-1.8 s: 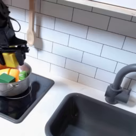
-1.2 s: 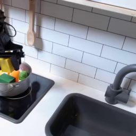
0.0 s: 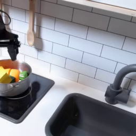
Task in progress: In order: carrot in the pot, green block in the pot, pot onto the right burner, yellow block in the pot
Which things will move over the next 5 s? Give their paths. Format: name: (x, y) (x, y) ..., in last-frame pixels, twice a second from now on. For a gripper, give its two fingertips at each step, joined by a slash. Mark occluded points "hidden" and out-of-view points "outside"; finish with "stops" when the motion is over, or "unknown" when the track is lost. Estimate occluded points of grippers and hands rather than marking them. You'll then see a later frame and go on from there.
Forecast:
black robot gripper: (0, 59)/(14, 60) (0, 42)/(15, 42) (0, 28)/(17, 28) outside outside outside outside outside outside outside outside

